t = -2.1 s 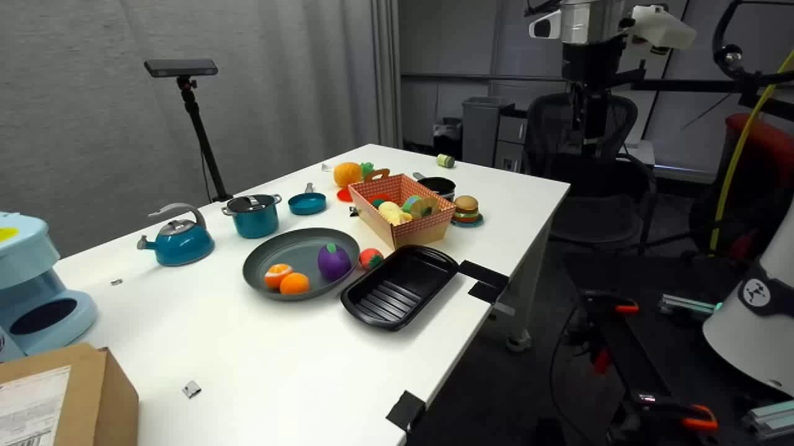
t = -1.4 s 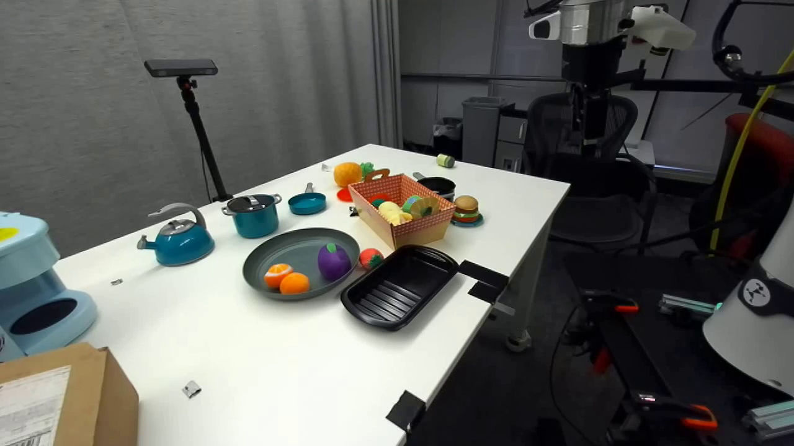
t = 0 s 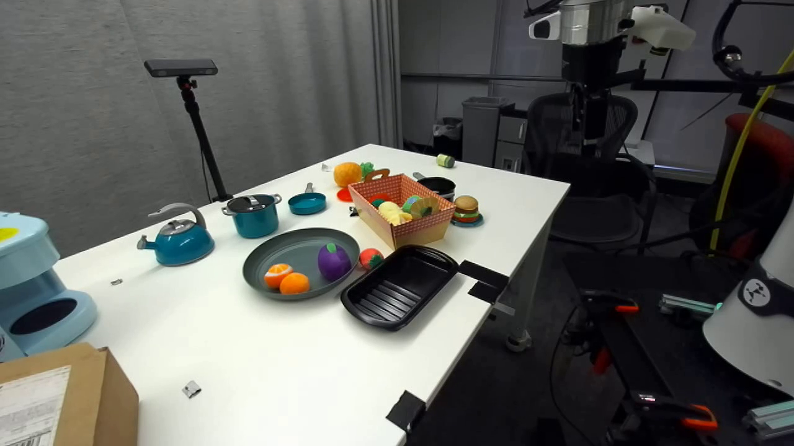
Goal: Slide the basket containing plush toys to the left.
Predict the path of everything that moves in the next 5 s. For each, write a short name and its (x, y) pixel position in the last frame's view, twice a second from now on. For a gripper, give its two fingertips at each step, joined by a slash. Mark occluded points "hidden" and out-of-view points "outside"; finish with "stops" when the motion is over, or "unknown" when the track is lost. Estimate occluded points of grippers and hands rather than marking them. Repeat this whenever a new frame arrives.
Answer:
gripper: (577, 129)/(586, 153) (577, 129)/(586, 153) (577, 130)/(585, 154) (571, 139)/(581, 164) (533, 151)/(538, 178) (490, 161)/(487, 188) (457, 170)/(447, 197) (436, 179)/(424, 208) (421, 180)/(408, 208) stops

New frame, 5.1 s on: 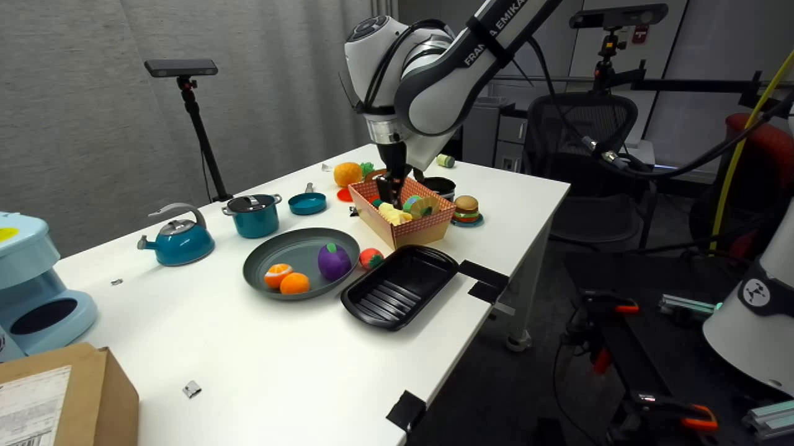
red checkered basket with plush toys: (401, 211) (401, 211) (400, 211) (395, 212) (390, 216) (390, 216) (385, 218) (375, 220) (368, 222) stops
purple plush fruit: (334, 261) (334, 261) (334, 261) (334, 261) (334, 261) (334, 261) (331, 262) (324, 265) (319, 266) stops
plush whole orange: (294, 284) (294, 284) (294, 284) (294, 284) (294, 284) (294, 284) (291, 285) (283, 287) (275, 289) stops
plush orange half: (278, 275) (278, 275) (278, 275) (278, 275) (278, 275) (278, 275) (275, 275) (267, 277) stops
red plush tomato: (371, 259) (371, 259) (371, 259) (371, 259) (371, 260) (371, 260) (369, 262) (362, 266) stops
gripper: (419, 180)/(399, 206) (406, 171)/(383, 194) (405, 187)/(382, 209) (394, 196)/(372, 215) (377, 200)/(363, 212) (362, 211)/(362, 211) (358, 214)/(358, 214) (345, 218)/(345, 218) (334, 219)/(334, 219) (344, 200)/(344, 200) (371, 215)/(371, 215)

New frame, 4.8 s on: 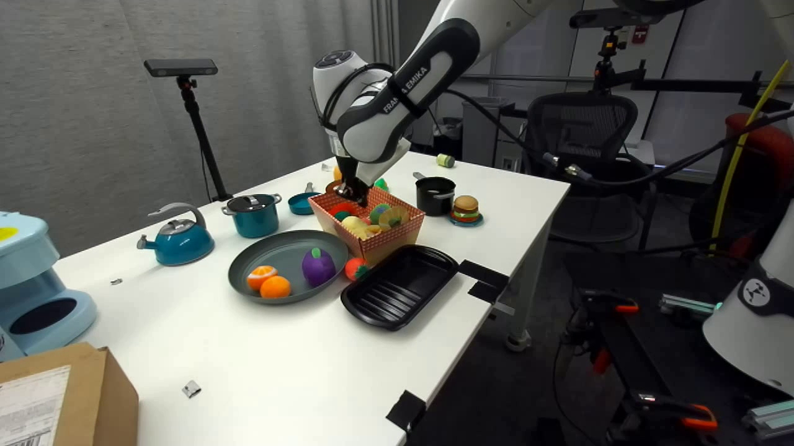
red checkered basket with plush toys: (367, 222) (364, 224) (341, 239) (328, 246) (313, 254) (297, 262) stops
round gray plate: (289, 266) (286, 269) (253, 288) (235, 300) (213, 314) (191, 329) stops
purple plush fruit: (319, 266) (315, 269) (281, 292) (264, 305) (243, 320) (221, 335) stops
plush whole orange: (275, 289) (271, 290) (229, 313) (209, 327) (184, 345) (158, 363) stops
plush orange half: (262, 278) (259, 280) (220, 299) (201, 311) (176, 327) (151, 343) stops
red plush tomato: (357, 269) (355, 271) (334, 285) (323, 292) (308, 305) (293, 318) stops
gripper: (363, 204)/(363, 204) (369, 232)/(369, 232) (352, 247)/(352, 247) (343, 256)/(343, 257) (326, 274)/(326, 274) (323, 283)/(323, 284) (318, 285)/(318, 285) (321, 289)/(321, 290) (317, 274)/(317, 274) (328, 250)/(322, 259) (376, 223)/(364, 251)

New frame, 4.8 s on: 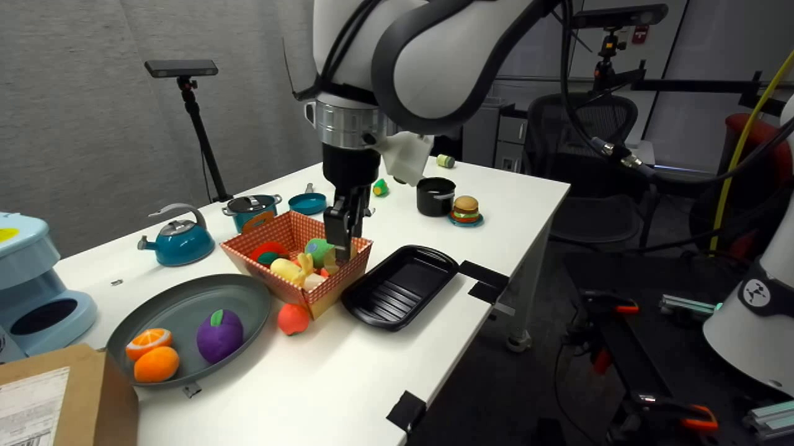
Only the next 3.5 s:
gripper: (353, 235)/(342, 256) (412, 204)/(400, 237) (446, 182)/(432, 215) (472, 149)/(454, 183) (483, 138)/(459, 165) (485, 133)/(457, 155) stops

